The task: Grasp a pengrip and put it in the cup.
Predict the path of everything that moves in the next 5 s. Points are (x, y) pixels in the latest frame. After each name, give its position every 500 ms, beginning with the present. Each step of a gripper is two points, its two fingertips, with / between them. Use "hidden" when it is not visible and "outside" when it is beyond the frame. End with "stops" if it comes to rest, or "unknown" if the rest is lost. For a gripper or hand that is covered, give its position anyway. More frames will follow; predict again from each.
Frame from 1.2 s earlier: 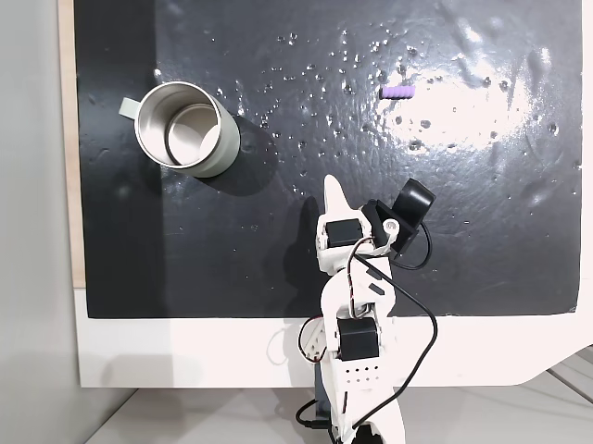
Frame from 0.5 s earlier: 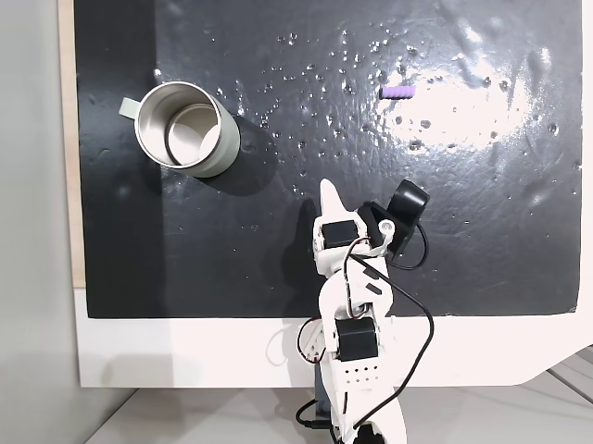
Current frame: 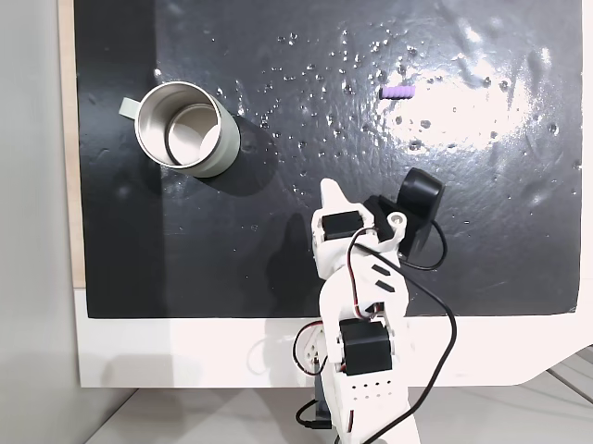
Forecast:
purple pen grip: (397, 92) (397, 92) (397, 92) (397, 92) hidden hidden hidden (406, 113) hidden hidden hidden
gripper: (333, 182)/(333, 182) (380, 151)/(385, 116) (416, 113)/(426, 68) (404, 103)/(406, 60) (402, 102)/(401, 63) (396, 115)/(393, 81) (403, 112)/(403, 109) (410, 112)/(410, 110) (431, 98)/(431, 97) (427, 91)/(427, 89) (293, 99)/(292, 97)

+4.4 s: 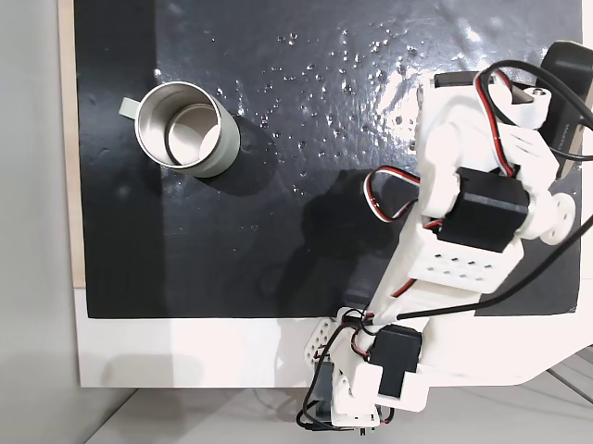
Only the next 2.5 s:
gripper: (440, 93)/(440, 92) (320, 92)/(320, 91) (214, 110)/(213, 108) (159, 126)/(158, 124) (168, 118)/(155, 99) (173, 115)/(119, 35)

